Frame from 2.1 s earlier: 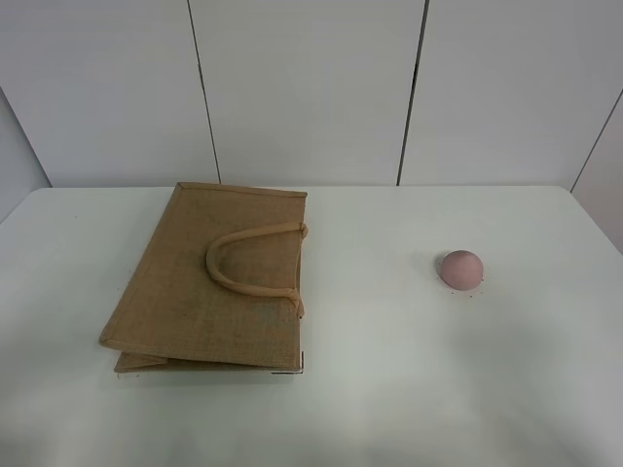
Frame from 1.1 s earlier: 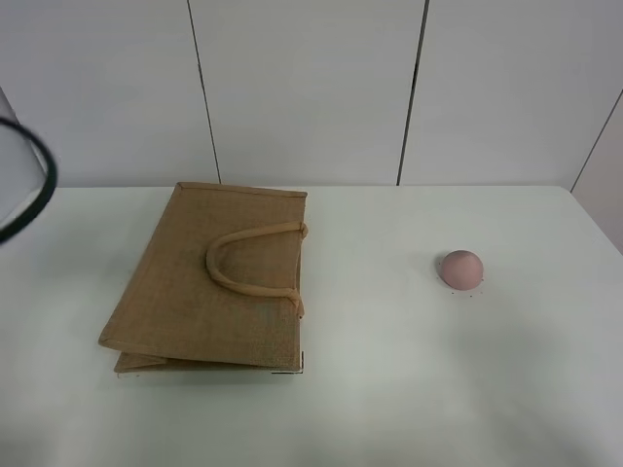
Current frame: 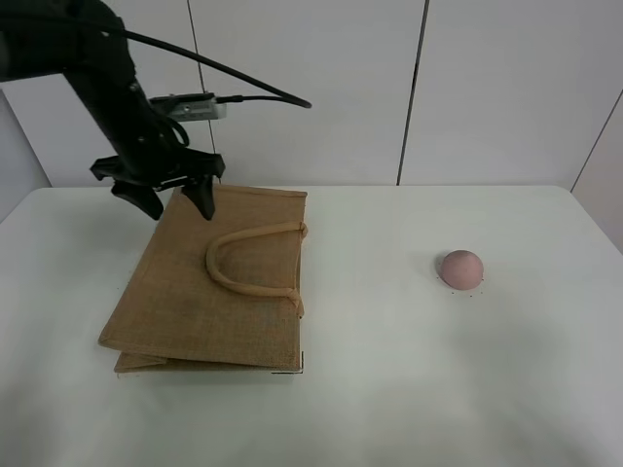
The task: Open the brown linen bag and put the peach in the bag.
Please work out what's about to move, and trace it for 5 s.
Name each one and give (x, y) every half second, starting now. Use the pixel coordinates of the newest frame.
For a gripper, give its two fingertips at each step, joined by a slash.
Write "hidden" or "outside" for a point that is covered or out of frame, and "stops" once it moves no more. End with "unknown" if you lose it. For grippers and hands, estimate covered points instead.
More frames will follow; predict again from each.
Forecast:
brown linen bag: (216, 278) (216, 278) (216, 278) (216, 278) (216, 278) (216, 280) (216, 281) (216, 279) (214, 270) (213, 259) (213, 257)
left gripper: (157, 218)/(209, 219) (186, 231)/(234, 236) (189, 255)/(235, 260) (199, 245)/(243, 247) (194, 245)/(238, 248) (195, 261)/(236, 263) (206, 268)/(226, 269) (202, 218)/(211, 219) (182, 142)/(191, 145) (160, 92)/(170, 95) (158, 84)/(168, 87)

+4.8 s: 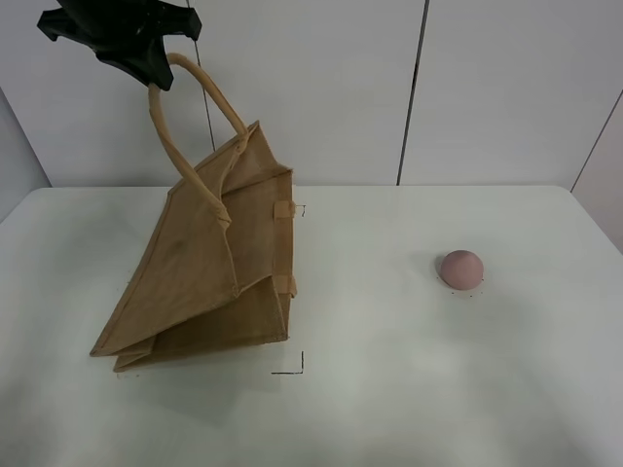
pink peach: (461, 270) (461, 270) (461, 270) (461, 270) (461, 270) (461, 261) (409, 248) (336, 235) (263, 222) (228, 228) hidden
left gripper: (157, 87)/(166, 90) (160, 81)/(170, 84) (164, 81)/(175, 85) (166, 82)/(177, 85) (166, 82)/(177, 85) (166, 82)/(177, 85) (166, 79)/(176, 83) (165, 76)/(175, 80) stops
right gripper: outside (528, 244)/(611, 240) (457, 238)/(518, 234) (436, 269)/(490, 265) (442, 270)/(484, 265) (453, 261)/(469, 256) (404, 247)/(415, 247) (332, 233)/(345, 239) (259, 219)/(276, 230) (226, 233)/(235, 248) (218, 241)/(227, 255)

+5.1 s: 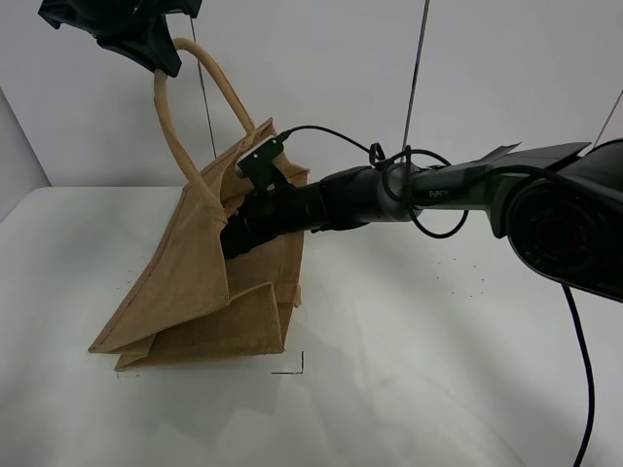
brown linen bag: (216, 260) (220, 262) (223, 264) (223, 264) (223, 264) (223, 264) (223, 264) (223, 264) (223, 264) (223, 264) (224, 271)
left gripper: (164, 73)/(174, 77) (164, 73)/(174, 77) (165, 73)/(175, 77) (165, 73)/(175, 77) (165, 73)/(175, 77) (165, 73)/(175, 77) (165, 73)/(175, 77) (165, 73)/(175, 77) (165, 73)/(175, 77) (165, 75)/(176, 79) (186, 128)/(200, 130)
right gripper: (217, 242)/(226, 256) (223, 243)/(233, 258) (259, 233)/(263, 244) (347, 230)/(399, 212) (450, 210)/(509, 203) (497, 226)/(561, 222) (550, 297)/(612, 291) (616, 425)/(621, 425) outside outside outside

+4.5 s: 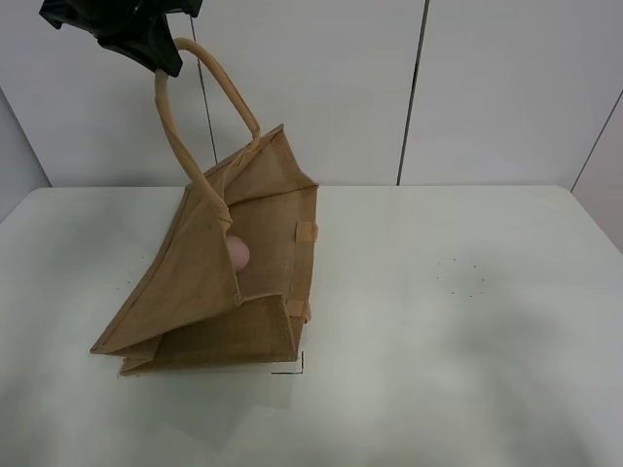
brown linen bag: (223, 264) (224, 271) (225, 278) (226, 286) stops
left gripper: (165, 73)/(175, 77) (185, 125)/(199, 128) (206, 178)/(223, 180) (227, 230)/(246, 231) (191, 192)/(230, 197) (118, 184)/(162, 184) (84, 179)/(130, 178) (30, 269)/(69, 267) (0, 344)/(23, 341) outside outside

